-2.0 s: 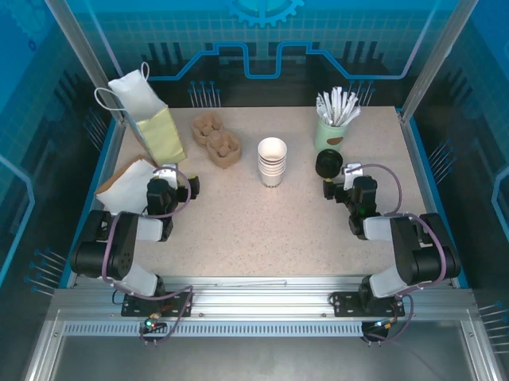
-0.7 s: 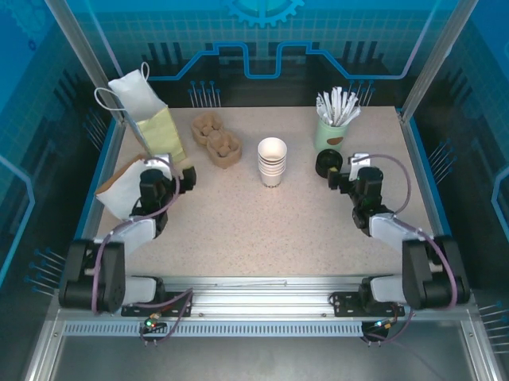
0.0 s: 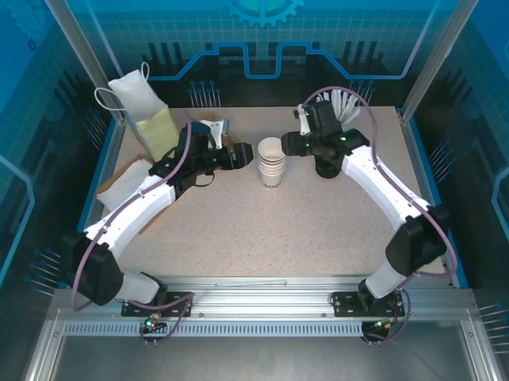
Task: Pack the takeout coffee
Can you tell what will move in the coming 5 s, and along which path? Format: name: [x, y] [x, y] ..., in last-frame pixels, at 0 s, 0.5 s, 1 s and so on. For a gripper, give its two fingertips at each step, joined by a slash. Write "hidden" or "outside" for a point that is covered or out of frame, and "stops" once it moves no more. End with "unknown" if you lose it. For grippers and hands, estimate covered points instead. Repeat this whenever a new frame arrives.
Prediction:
brown paper cup: [272, 154] [272, 154] [271, 153] [270, 152] [272, 137] [269, 177] [265, 218] [265, 226] stops
robot's left gripper: [233, 153]/[251, 151] [238, 163]/[257, 162] [237, 163]/[256, 162] [237, 163]/[256, 162] [231, 162]/[252, 161] [208, 158]/[230, 157] [207, 163]/[229, 161] [209, 166]/[231, 164] [231, 171]/[250, 171] stops
robot's right gripper: [286, 143]/[302, 141] [284, 147]/[290, 146] [283, 145]/[285, 144] [283, 143]/[284, 143] [287, 127]/[287, 127] [288, 178]/[288, 178] [275, 214]/[275, 213] [276, 206]/[289, 198] [342, 162]/[359, 164] [338, 160]/[348, 161] [338, 161]/[343, 162]

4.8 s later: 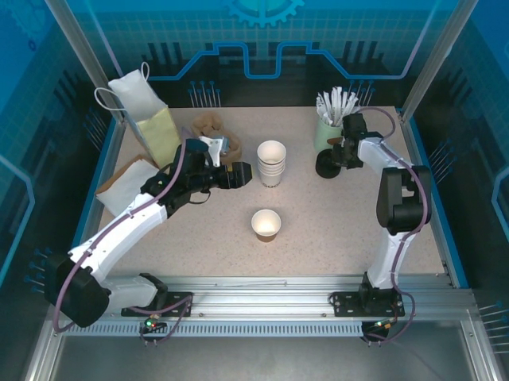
black plastic lid: [329, 161] [329, 161] [330, 160] [331, 158] [331, 155] [308, 143] [269, 135] [263, 132] [257, 130] [253, 135] [249, 160]
robot's left gripper: [232, 170]/[251, 170] [232, 171]/[251, 171] [232, 171]/[251, 171] [232, 171]/[252, 171] [231, 170]/[251, 170] [229, 161]/[248, 158] [238, 138]/[246, 128] [245, 134]/[250, 121] [249, 132]/[251, 119] [250, 129]/[250, 117] [244, 141]/[247, 132]
robot's right gripper: [338, 161]/[344, 162] [338, 160]/[343, 161] [339, 159]/[344, 160] [340, 159]/[344, 159] [342, 156]/[345, 156] [323, 141]/[325, 142] [275, 136]/[276, 136] [262, 133]/[262, 134] [258, 132]/[259, 133] [254, 130]/[254, 131] [259, 132]/[264, 136]

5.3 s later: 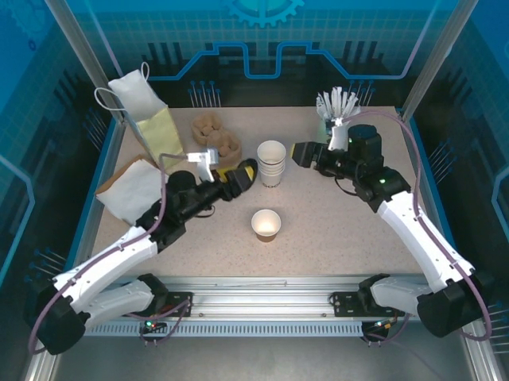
black plastic lid: [247, 173] [265, 220] [267, 224] [267, 224] [267, 224] [267, 225] [269, 226] stops
robot's left gripper: [237, 169]/[250, 169] [260, 211]/[274, 224] [262, 211]/[275, 225] [261, 211]/[275, 226] [260, 212]/[276, 226] [261, 213]/[276, 227] [262, 213]/[278, 227] [264, 215]/[279, 228] stops
robot's right gripper: [293, 148]/[309, 150] [309, 174]/[329, 174] [310, 179]/[329, 179] [310, 179]/[328, 180] [309, 179]/[328, 180] [309, 180]/[327, 181] [309, 180]/[327, 181] [308, 180]/[326, 181] [305, 181]/[323, 183] [304, 183]/[322, 184] [303, 185]/[321, 186]

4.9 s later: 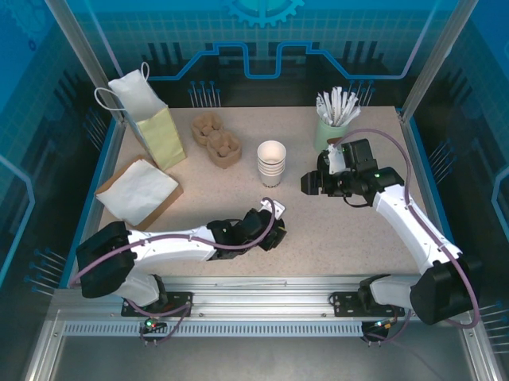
robot's left gripper: [264, 218]/[279, 230] [262, 218]/[280, 231] [255, 209]/[279, 223] [244, 220]/[263, 223] [249, 226]/[261, 227] [253, 226]/[261, 226] [251, 226]/[262, 225] [250, 222]/[265, 221] [228, 205]/[245, 202] [212, 202]/[230, 197] [211, 204]/[229, 198]
robot's right gripper: [303, 185]/[321, 186] [302, 184]/[320, 185] [299, 192]/[318, 191] [278, 228]/[292, 226] [276, 226]/[287, 225] [276, 226]/[283, 226] [274, 223]/[285, 224] [274, 214]/[288, 213] [265, 227]/[285, 211] [260, 237]/[277, 216] [260, 235]/[277, 215]

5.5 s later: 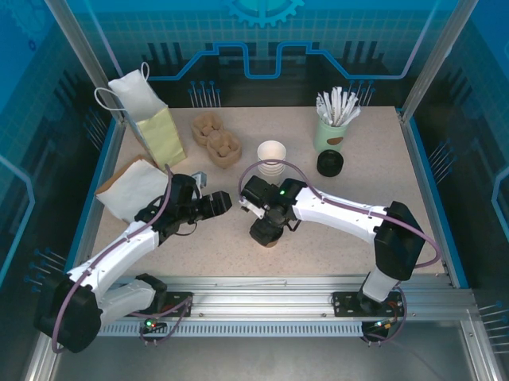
brown paper cup: [268, 231] [271, 228] [279, 221] [285, 219] [294, 216] [301, 214] stops
black plastic lid: [269, 227] [272, 224] [280, 217] [286, 215] [295, 212] [303, 210] stops
robot's left gripper: [211, 206]/[229, 201] [212, 207]/[229, 201] [212, 207]/[229, 201] [212, 207]/[229, 201] [212, 207]/[229, 201] [212, 207]/[229, 202] [212, 207]/[230, 202] [202, 171]/[220, 166] [207, 137]/[222, 135] stops
robot's right gripper: [262, 236]/[276, 218] [264, 233]/[278, 217] [273, 222]/[287, 208] [281, 220]/[295, 208] [290, 215]/[306, 205] [296, 214]/[314, 204] [296, 214]/[316, 203] [278, 195]/[300, 181] [272, 191]/[293, 177] stops

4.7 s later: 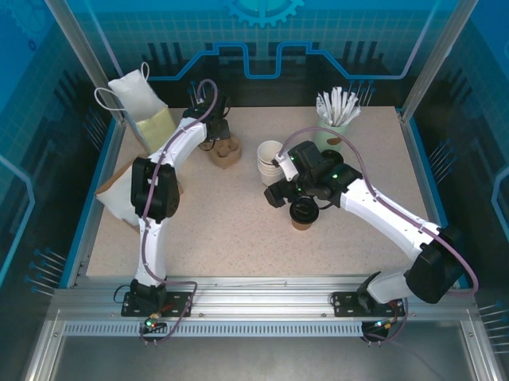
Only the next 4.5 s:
brown pulp cup carrier: [216, 137] [216, 137] [216, 137] [216, 137] [216, 137] [216, 137] [215, 131] [211, 134] [232, 198] [252, 226]
robot's left gripper: [208, 136]/[221, 133] [209, 136]/[221, 133] [207, 136]/[219, 134] [208, 135]/[219, 133] [209, 135]/[219, 133] [210, 134]/[218, 133] [210, 130]/[217, 129] [208, 126]/[216, 125] [225, 192]/[234, 193] [253, 225]/[260, 228]
robot's right gripper: [270, 193]/[292, 180] [269, 194]/[291, 180] [269, 194]/[290, 181] [268, 196]/[290, 182] [268, 196]/[289, 183] [268, 197]/[289, 183] [268, 197]/[289, 183] [270, 195]/[291, 182] [282, 176]/[305, 164] [295, 178]/[320, 166]

